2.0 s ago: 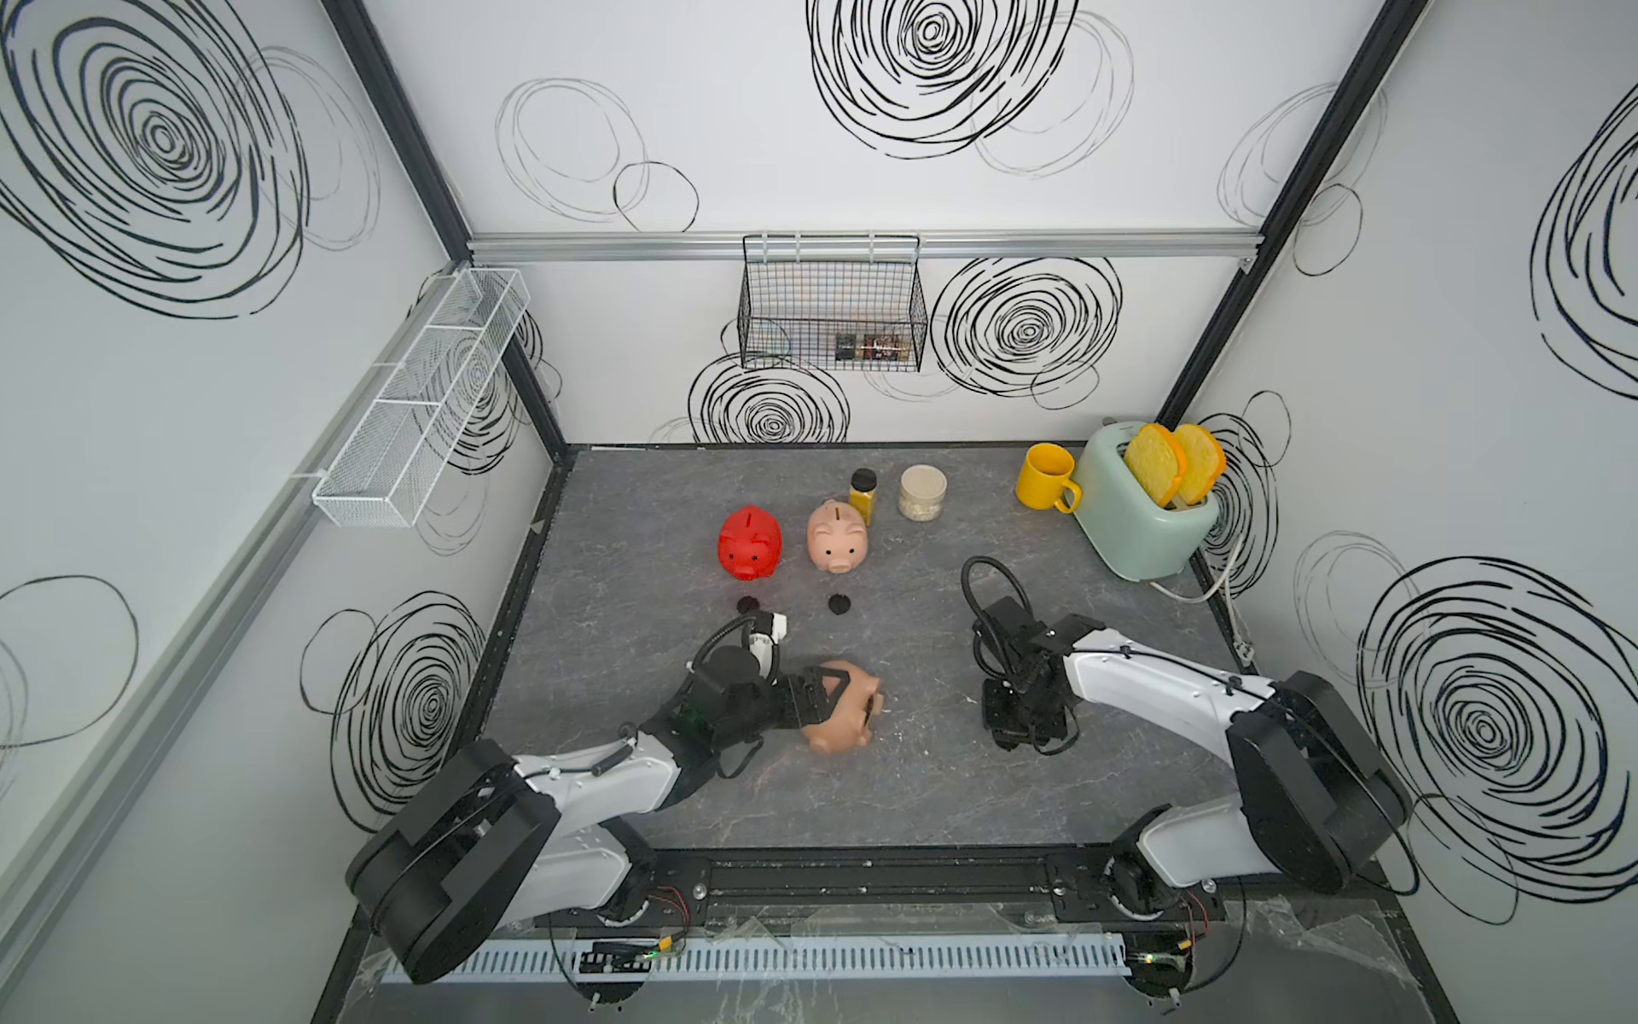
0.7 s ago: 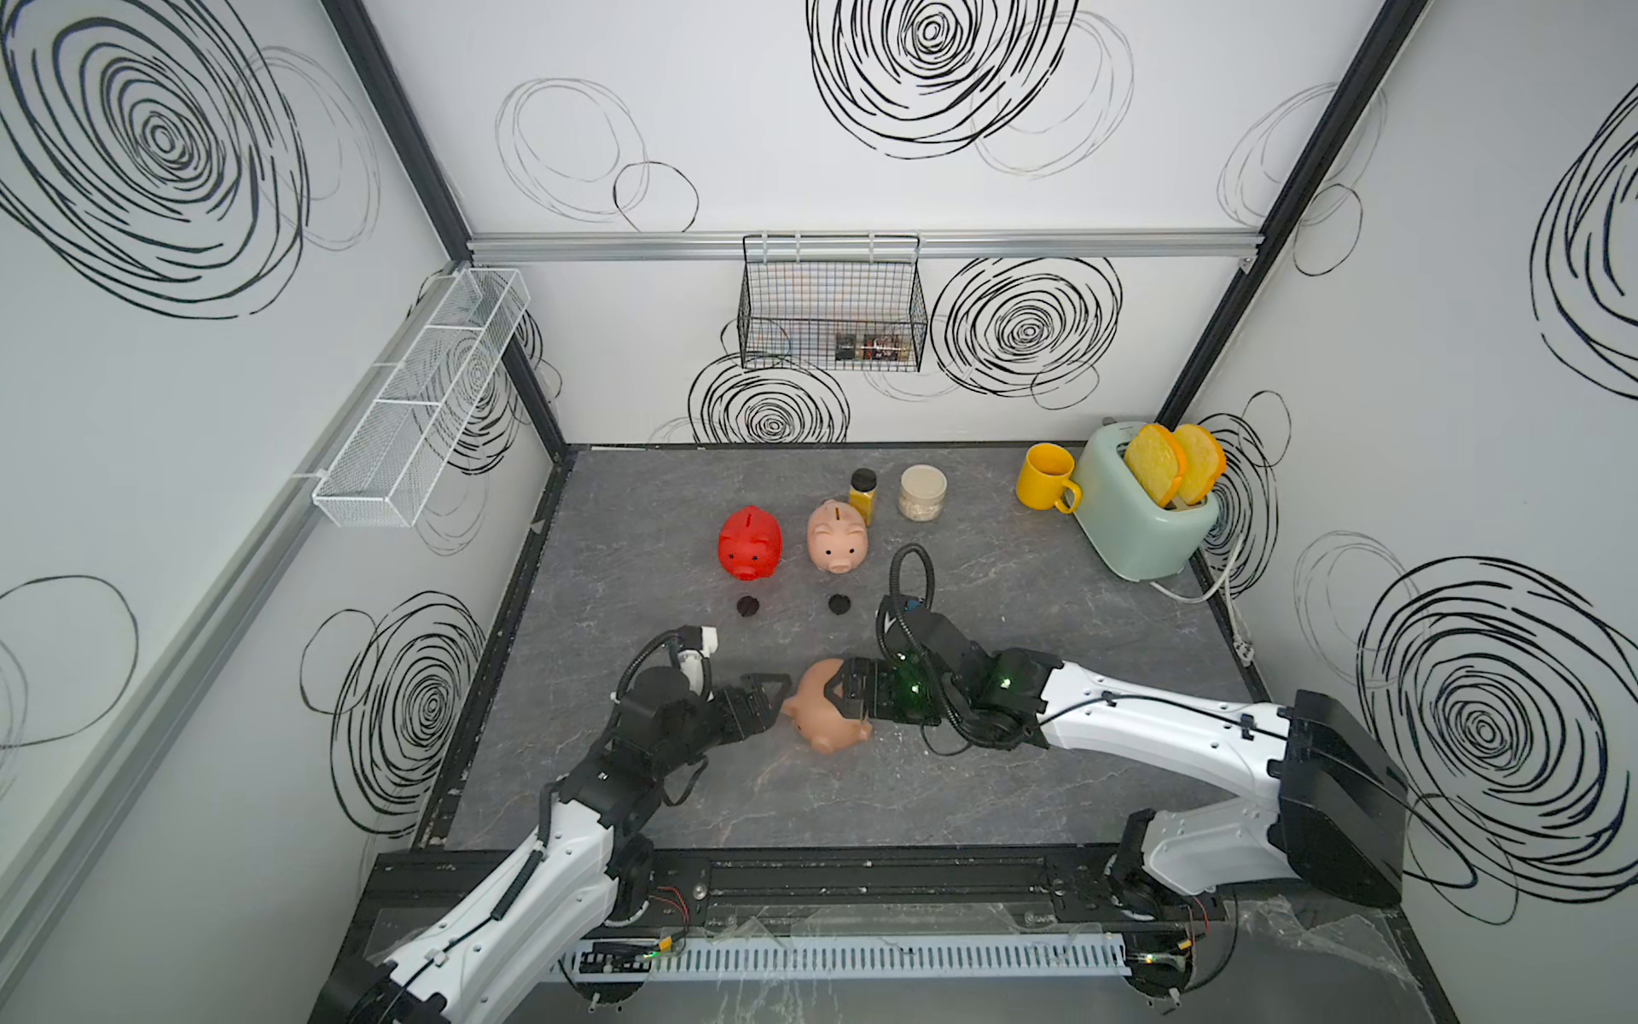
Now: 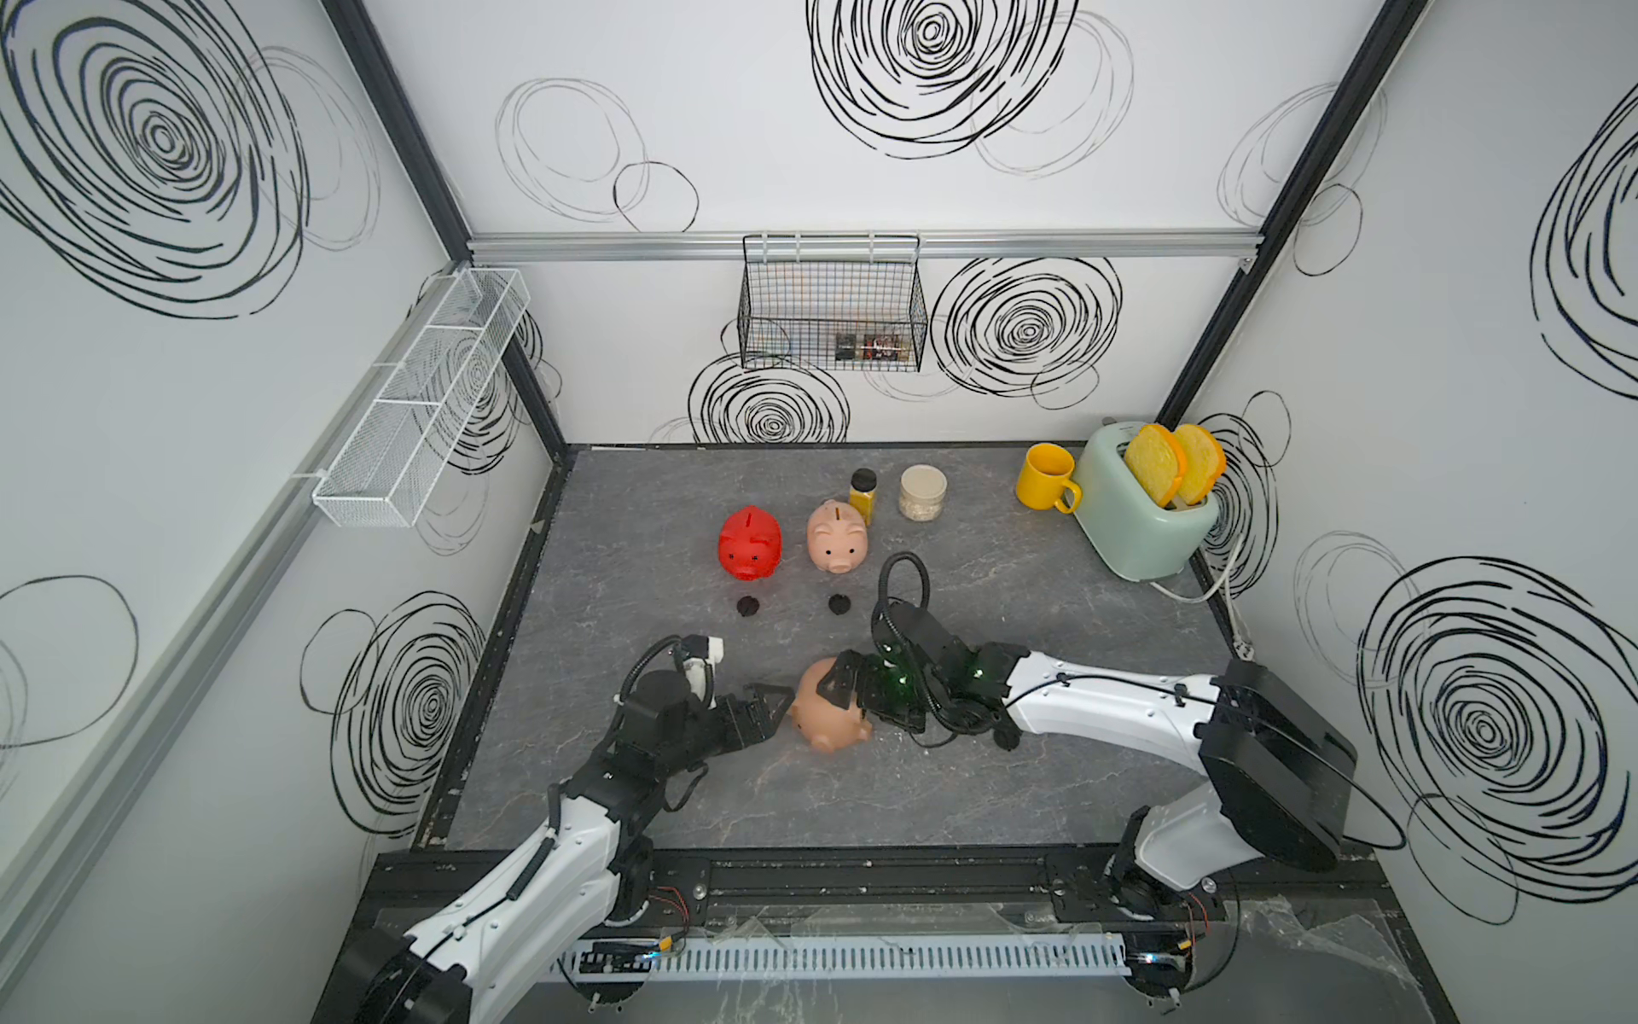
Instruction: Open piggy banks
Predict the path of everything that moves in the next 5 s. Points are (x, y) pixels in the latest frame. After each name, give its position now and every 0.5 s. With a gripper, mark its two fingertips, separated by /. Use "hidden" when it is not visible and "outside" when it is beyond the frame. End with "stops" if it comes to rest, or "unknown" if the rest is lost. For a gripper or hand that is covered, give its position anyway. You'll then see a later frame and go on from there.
tan piggy bank: (832, 704) (834, 701) (839, 701) (843, 701) (845, 701) (847, 701) (847, 701) (849, 697) (850, 694) (853, 685) (869, 664)
robot's left gripper: (754, 706)/(792, 693) (762, 704)/(799, 691) (770, 705)/(805, 690) (785, 713)/(815, 695) (792, 715)/(820, 694) (796, 723)/(822, 696) (808, 726)/(830, 696) (819, 718)/(833, 688) (823, 717)/(835, 686) (815, 708)/(840, 687) (825, 666)/(876, 662)
robot's right gripper: (821, 687)/(874, 707) (830, 684)/(872, 710) (838, 685)/(875, 711) (848, 687)/(880, 712) (850, 686)/(881, 711) (851, 686)/(882, 712) (851, 686)/(882, 711) (854, 683)/(883, 710) (855, 679)/(884, 706) (874, 674)/(911, 697) (946, 645)/(989, 662)

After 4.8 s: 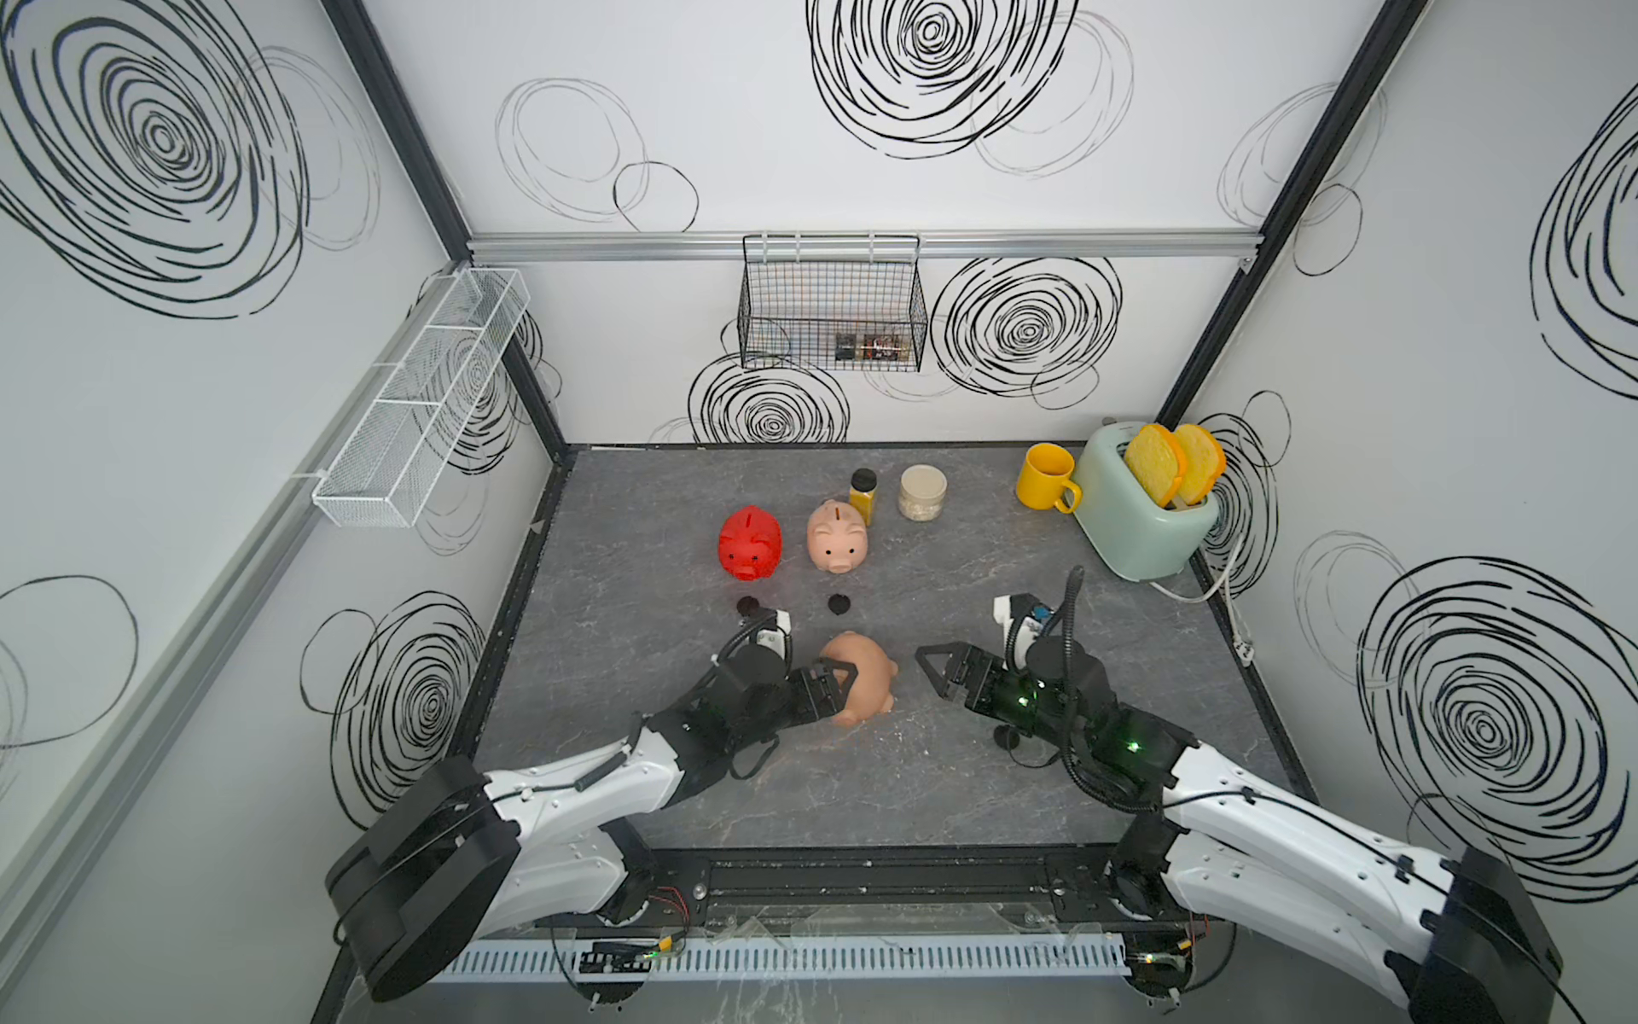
tan piggy bank: (855, 678) (890, 643) (919, 616) (929, 607) (932, 604) (932, 604) (935, 602) (942, 597) (950, 591) (938, 569) (928, 553)
robot's left gripper: (811, 681)/(853, 670) (858, 641)/(916, 649) (897, 600)/(953, 613) (897, 587)/(958, 602) (910, 591)/(973, 607) (855, 600)/(914, 611) (796, 647)/(841, 654) (793, 637)/(836, 642) stops
robot's right gripper: (918, 652)/(958, 668) (981, 643)/(1030, 665) (1011, 644)/(1061, 672) (1018, 645)/(1069, 674) (1016, 649)/(1065, 678) (991, 663)/(1045, 686) (922, 644)/(980, 651) (915, 617)/(971, 628) (929, 615)/(978, 623) (925, 597)/(971, 593) (916, 584)/(959, 579)

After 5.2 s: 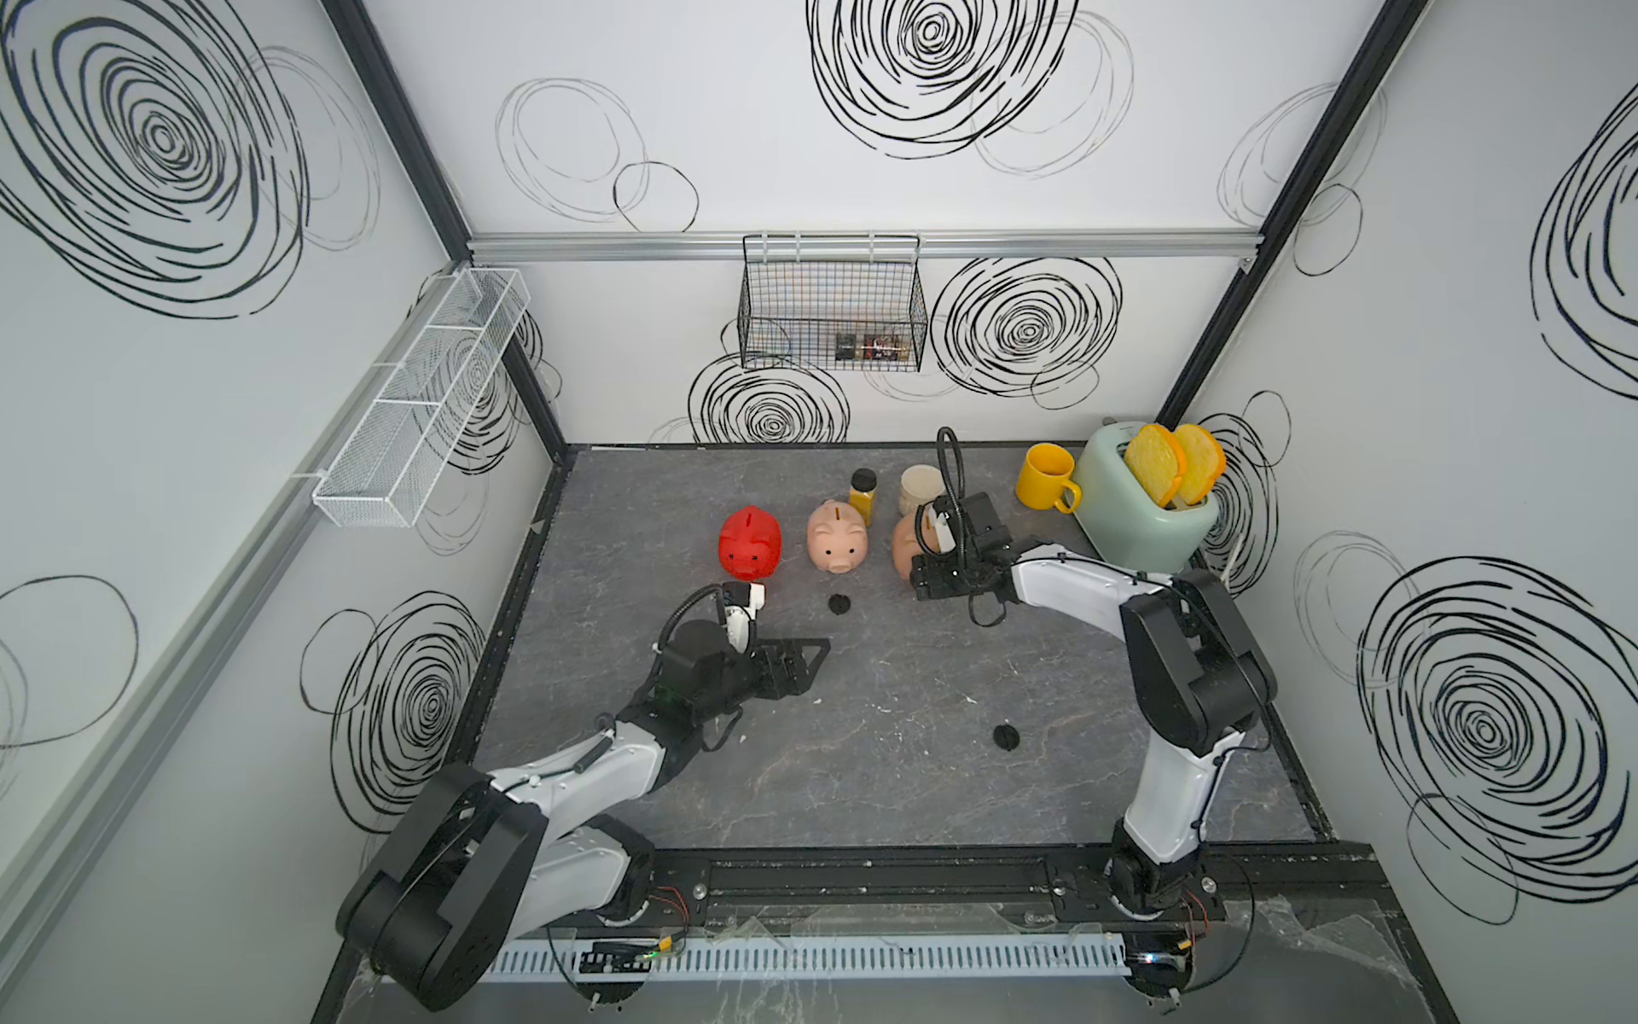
black round plug: (1006, 737) (1006, 737) (1006, 737) (1006, 737) (1006, 737) (1006, 737) (1005, 737) (1003, 737) (998, 732) (980, 668) (955, 620)
robot's left gripper: (786, 643)/(828, 644) (782, 647)/(825, 647) (793, 646)/(840, 653) (874, 697)/(919, 728) (903, 724)/(947, 762) (904, 724)/(947, 763) (907, 722)/(950, 760) (906, 722)/(950, 760) (899, 710)/(944, 746) (846, 663)/(891, 681) (863, 639)/(908, 646)
robot's right gripper: (914, 577)/(956, 572) (912, 561)/(952, 556) (910, 553)/(954, 550) (987, 655)/(1027, 663) (1002, 726)/(1016, 728) (1000, 735)/(1010, 736) (1001, 736)/(1011, 737) (1001, 737)/(1008, 738) (994, 731)/(997, 731) (977, 667)/(979, 668) (951, 619)/(953, 620)

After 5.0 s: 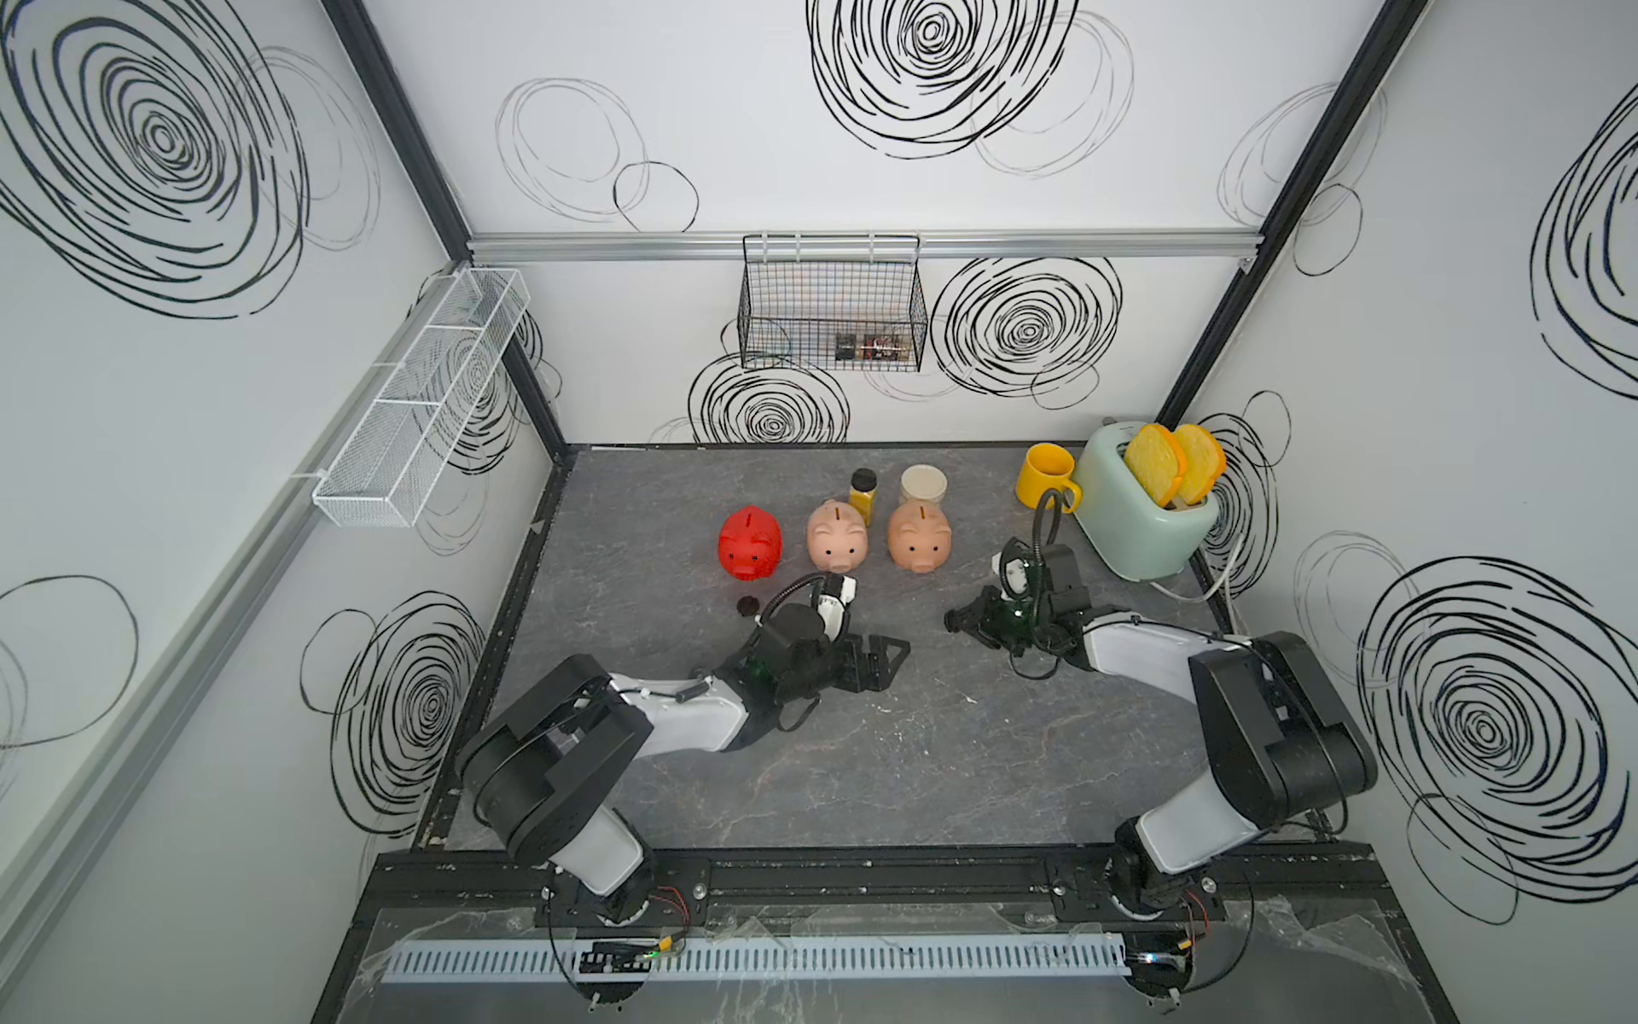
black round plug: (955, 620) (939, 610) (925, 601) stops
robot's left gripper: (863, 639)/(908, 646) (855, 631)/(902, 638) (854, 631)/(901, 638) (853, 632)/(900, 639) (853, 631)/(900, 639) (853, 632)/(900, 639) (851, 624)/(899, 633) (833, 614)/(890, 640) (677, 585)/(740, 578) (607, 600)/(674, 585) (617, 610)/(684, 603)
robot's right gripper: (951, 619)/(953, 620) (935, 602)/(937, 603) (922, 599)/(923, 601) (921, 598)/(923, 599) (924, 598)/(926, 599) (921, 590)/(926, 594) (923, 587)/(930, 593) (943, 580)/(961, 590) (1035, 574)/(1070, 599) (1077, 573)/(1117, 603) (1085, 573)/(1141, 592)

